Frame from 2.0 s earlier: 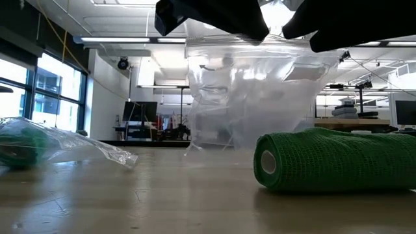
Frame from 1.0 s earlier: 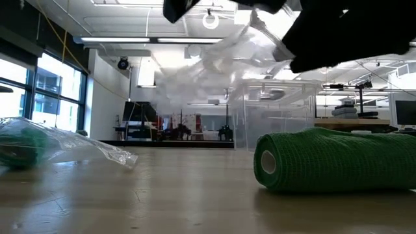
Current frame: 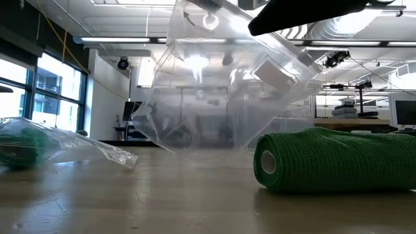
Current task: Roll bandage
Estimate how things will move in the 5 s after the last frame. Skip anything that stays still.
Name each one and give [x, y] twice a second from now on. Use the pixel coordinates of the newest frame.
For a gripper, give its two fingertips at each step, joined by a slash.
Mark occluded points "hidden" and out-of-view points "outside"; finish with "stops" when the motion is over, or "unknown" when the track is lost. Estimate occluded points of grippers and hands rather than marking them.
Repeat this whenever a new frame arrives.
clear zip bag: [224, 81] [230, 84] [229, 85] [224, 84] [223, 84] [222, 84] [221, 84] [223, 84] [224, 84] [228, 78] [232, 71]
robot's left gripper: outside [223, 21]/[234, 8] [237, 9]/outside [227, 62]/[232, 53] [211, 51]/[211, 51] outside [234, 21]/outside [228, 26]/[239, 7] [227, 24]/[237, 4] [219, 27]/[231, 2] [210, 46]/[211, 45]
robot's right gripper: [250, 31]/[250, 31] [252, 29]/[252, 29] [257, 26]/[257, 26] [253, 19]/[253, 19] [264, 10]/[264, 10] [252, 15]/[252, 15] [252, 18]/[252, 18] [251, 23]/[251, 23] [250, 24]/[250, 24] outside outside

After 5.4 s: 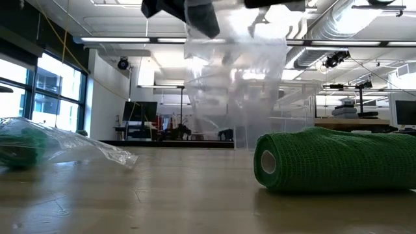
clear zip bag: [235, 65] [214, 80] [216, 92] [219, 92] [222, 94] [224, 96] [209, 82] [229, 88] [250, 95] [247, 92] [237, 98]
green bandage roll: [339, 161] [339, 161] [339, 161] [332, 128] [321, 73] [309, 18] [308, 49] [311, 57] [313, 26] [308, 3] [307, 45]
robot's left gripper: [216, 25]/[216, 25] [209, 46]/[209, 46] [211, 58]/[211, 58] [211, 68]/[211, 68] [211, 69]/[211, 69] [221, 73]/[221, 73] [240, 68]/[240, 68] [247, 53]/[247, 53] [246, 55]/[246, 55] [244, 57]/[244, 57] [248, 55]/[248, 55]
robot's right gripper: outside [225, 42]/[224, 42] [327, 12]/[286, 28] outside/[345, 131] [395, 178]/[343, 168] [334, 34]/[329, 39] [313, 51]/[312, 53] [328, 70]/[325, 72] [329, 51]/[325, 54] [331, 3]/[327, 8] [323, 72]/[322, 73]

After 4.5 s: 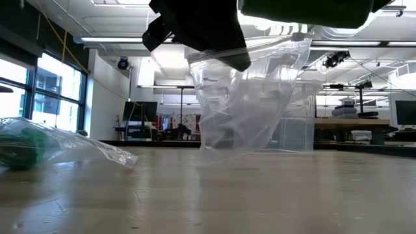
clear zip bag: [247, 92] [237, 98] [226, 94] [213, 76] [198, 60] [222, 104] [244, 68] [225, 71] [234, 67] [231, 60] [216, 51]
green bandage roll: [308, 3] [307, 45] [295, 66] [265, 57] [240, 44] [255, 65] [252, 34] [234, 87] [249, 88] [252, 75] [240, 62]
robot's left gripper: [244, 57]/[244, 57] [248, 55]/[248, 55] [250, 52]/[250, 52] [264, 42]/[264, 42] [251, 34]/[251, 34] [236, 46]/[236, 46] outside outside outside outside outside
robot's right gripper: [331, 3]/[327, 8] [323, 72]/[322, 73] [311, 88]/[310, 89] [273, 62]/[274, 65] [259, 41]/[263, 48] outside/[274, 12] outside outside outside outside/[325, 6] outside

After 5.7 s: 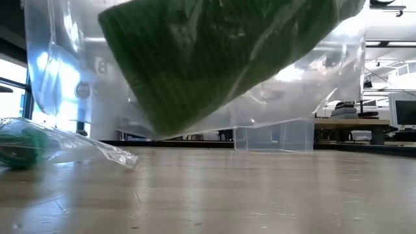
clear zip bag: [195, 39] [256, 32] [284, 29] [289, 29] [289, 33] [325, 39] [336, 39] [338, 38] [338, 36] [336, 40] [350, 45]
green bandage roll: [224, 44] [270, 40] [292, 36] [299, 34] [300, 40] [361, 51] [365, 47] [367, 44] [369, 40] [367, 47] [393, 42]

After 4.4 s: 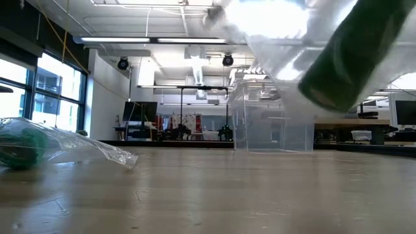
clear zip bag: [332, 39] [354, 42] [332, 55] [367, 148] stops
green bandage roll: [359, 49] [398, 38] [376, 58] [398, 152] [380, 157] stops
clear plastic box: [274, 117] [274, 117] [274, 117] [274, 117] [274, 117] [255, 113] [251, 110] [252, 109] [252, 109] [249, 108] [248, 107]
clear lid with handle: [274, 88] [274, 88] [274, 88] [274, 88] [274, 88] [255, 81] [252, 75] [252, 75] [252, 73] [249, 72] [248, 70]
robot's left gripper: outside outside outside outside [204, 52]/[205, 53] [187, 78]/[187, 78] [173, 24]/[173, 24] [207, 60]/[207, 60] [222, 87]/[222, 87] [226, 84]/[226, 84] [226, 86]/[226, 86]
robot's right gripper: outside outside outside outside [293, 34]/[298, 38] [285, 70]/[288, 78] [266, 46]/[264, 46] [271, 81]/[261, 77] [273, 80]/[257, 74] [263, 85]/[250, 80] [246, 61]/[241, 49]

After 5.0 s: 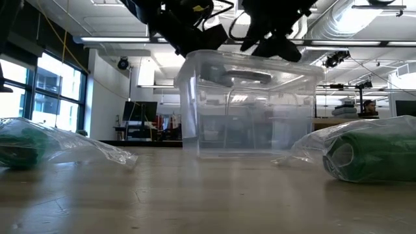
clear plastic box: [248, 107] [242, 106] [240, 106] [241, 106] [242, 106] [238, 104] [235, 102] [230, 103] [224, 104] stops
clear lid with handle: [248, 70] [242, 67] [240, 66] [240, 66] [240, 66] [235, 62] [231, 58] [232, 38] [235, 14] [194, 53] [194, 53]
robot's left gripper: [226, 86]/[226, 86] [232, 43]/[232, 43] [245, 40]/[245, 40] [240, 57]/[245, 45] [241, 73]/[249, 59] [246, 67]/[252, 48] [244, 57]/[250, 34] [241, 35]/[246, 12] [231, 2]/outside outside [205, 10]/outside
robot's right gripper: [246, 61]/[241, 49] [283, 27]/[274, 26] [338, 36]/[317, 41] [330, 48]/[311, 50] [318, 63]/[302, 64] [300, 87]/[286, 83] [296, 88]/[284, 83] stops

